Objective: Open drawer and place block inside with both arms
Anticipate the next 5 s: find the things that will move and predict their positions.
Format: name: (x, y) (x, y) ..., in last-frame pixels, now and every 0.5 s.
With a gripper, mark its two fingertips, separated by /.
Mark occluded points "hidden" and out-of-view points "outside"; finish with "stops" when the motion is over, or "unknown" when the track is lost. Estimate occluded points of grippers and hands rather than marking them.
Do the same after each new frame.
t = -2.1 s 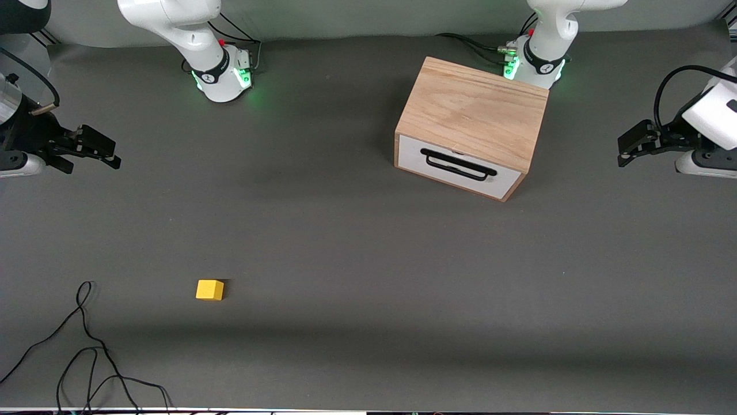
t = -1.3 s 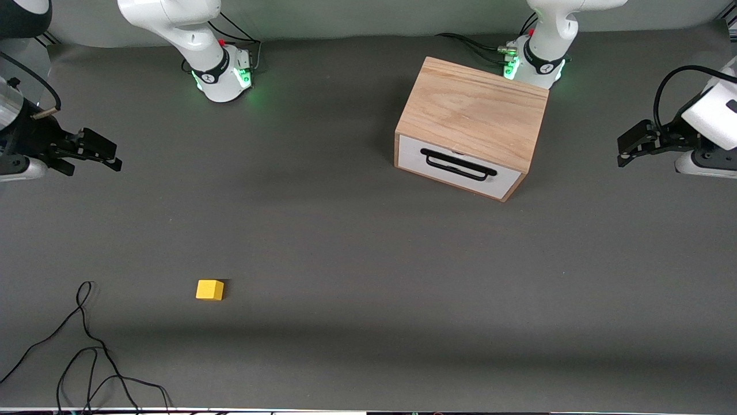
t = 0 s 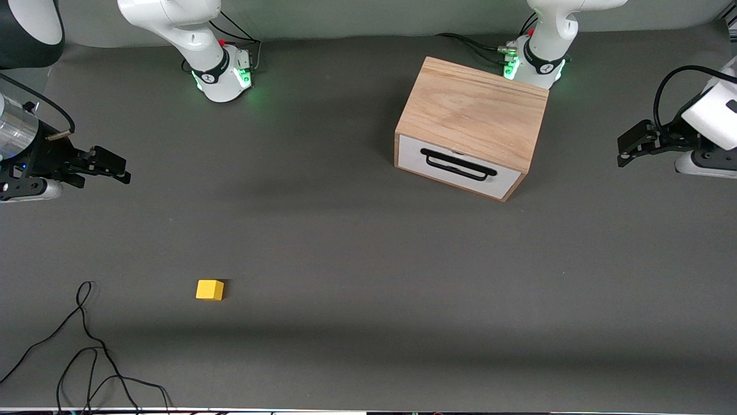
robot's left gripper: (621, 163)/(674, 167) (621, 163)/(674, 167) (621, 163)/(674, 167) (603, 175)/(651, 169) (541, 203)/(572, 175) (494, 215)/(508, 180) (478, 215)/(490, 182) (458, 206)/(471, 175) (456, 195)/(469, 165) (449, 197)/(462, 167) (447, 199)/(459, 171)
robot's right gripper: (86, 184)/(128, 180) (88, 191)/(130, 187) (93, 196)/(135, 192) (97, 207)/(138, 204) (101, 209)/(141, 206) (108, 212)/(147, 210) (111, 216)/(150, 214) (113, 219)/(151, 217) (124, 233)/(161, 231) stops

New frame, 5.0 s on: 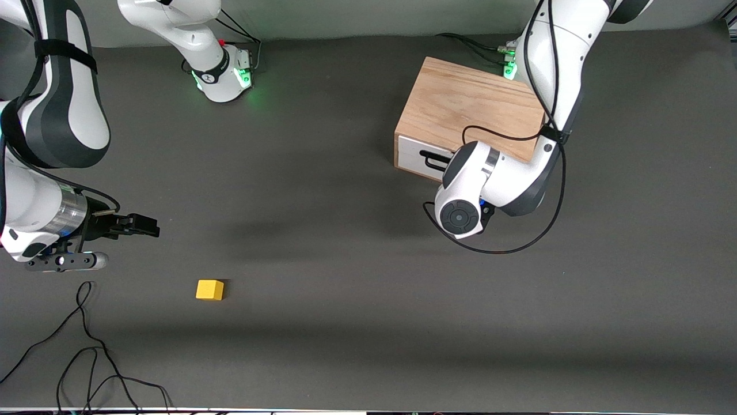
yellow block: (210, 289) (210, 289) (210, 289) (210, 289) (210, 289) (210, 289) (210, 289) (209, 289) (209, 289) (256, 254) (360, 197)
robot's left gripper: (446, 200)/(459, 171) (444, 213)/(456, 184) (441, 222)/(454, 193) (443, 246)/(455, 215) (444, 254)/(457, 222) (480, 265)/(493, 228) (549, 226)/(580, 193) (597, 182)/(650, 166) (637, 178)/(697, 178) (614, 145)/(669, 148) (628, 152)/(686, 154)
robot's right gripper: (119, 235)/(157, 233) (122, 244)/(159, 242) (144, 270)/(179, 269) (169, 289)/(202, 287) (192, 292)/(224, 292) (173, 296)/(204, 296) (191, 298)/(222, 297) (190, 293)/(219, 293) (198, 294)/(216, 294) (229, 262)/(249, 265) (350, 194)/(373, 198)

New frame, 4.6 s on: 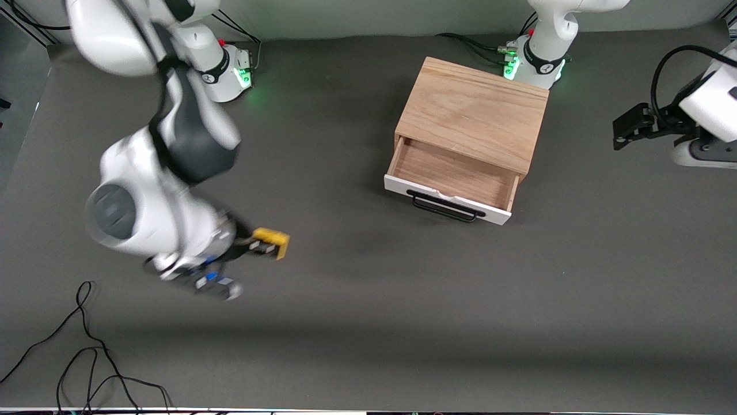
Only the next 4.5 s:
yellow block: (272, 243) (388, 182) hidden hidden hidden hidden hidden (435, 175) stops
robot's left gripper: (617, 145)/(673, 148) (632, 155)/(691, 156) (634, 156)/(694, 157) (633, 153)/(693, 154) (621, 139)/(678, 140) (616, 144)/(672, 146) (614, 145)/(669, 147) (623, 151)/(676, 152) stops
robot's right gripper: (255, 247)/(275, 252) (376, 181)/(399, 184) (418, 168)/(439, 171) (419, 174)/(438, 178) (424, 178)/(443, 181) (418, 175)/(451, 182) (350, 199)/(389, 208) (176, 221)/(215, 229) (82, 194)/(120, 199) (92, 186)/(133, 189)

